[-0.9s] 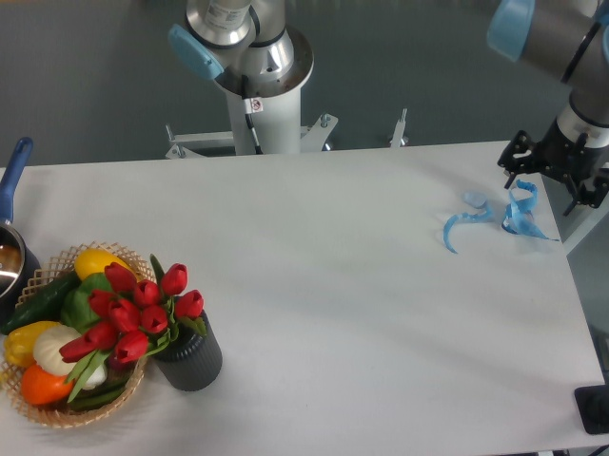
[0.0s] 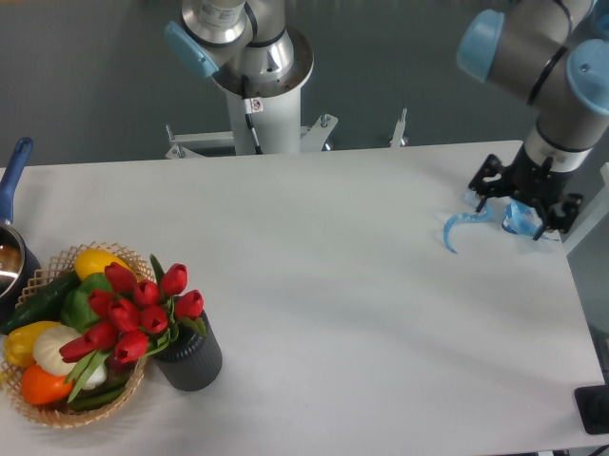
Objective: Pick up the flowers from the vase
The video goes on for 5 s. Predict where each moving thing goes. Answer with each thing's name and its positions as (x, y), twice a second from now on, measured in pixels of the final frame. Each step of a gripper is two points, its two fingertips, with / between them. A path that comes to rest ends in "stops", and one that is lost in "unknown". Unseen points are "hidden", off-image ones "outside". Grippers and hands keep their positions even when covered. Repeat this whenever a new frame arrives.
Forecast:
red tulip bouquet: (139, 320) (139, 320) (139, 320) (139, 320) (139, 320) (139, 320) (139, 320) (137, 317) (132, 312) (135, 309) (147, 295)
gripper: (536, 235)/(483, 210) (450, 246)/(399, 219) (313, 261)/(268, 221) (242, 297)/(205, 248) (215, 312)/(180, 259) (197, 322)/(163, 267) (193, 331)/(161, 276) (163, 344)/(137, 288) (151, 319)/(151, 319) (159, 321)/(159, 321) (161, 307)/(161, 307)

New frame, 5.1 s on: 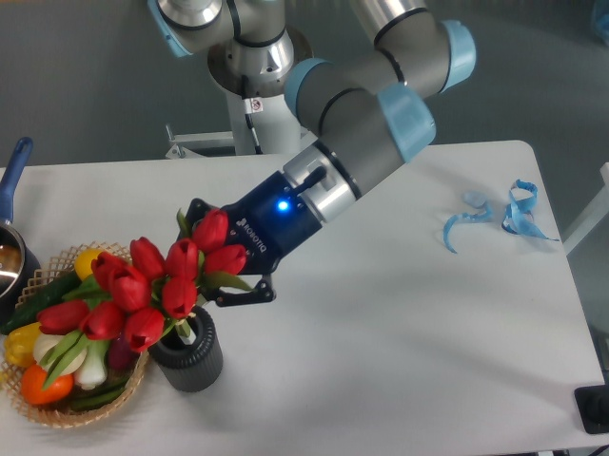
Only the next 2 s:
red tulip bouquet: (150, 292) (161, 280) (217, 273) (332, 286) (398, 315)
gripper: (163, 307)/(163, 307) (176, 293)/(176, 293) (203, 292)/(203, 292) (352, 305)/(352, 305) (423, 304)/(423, 304)

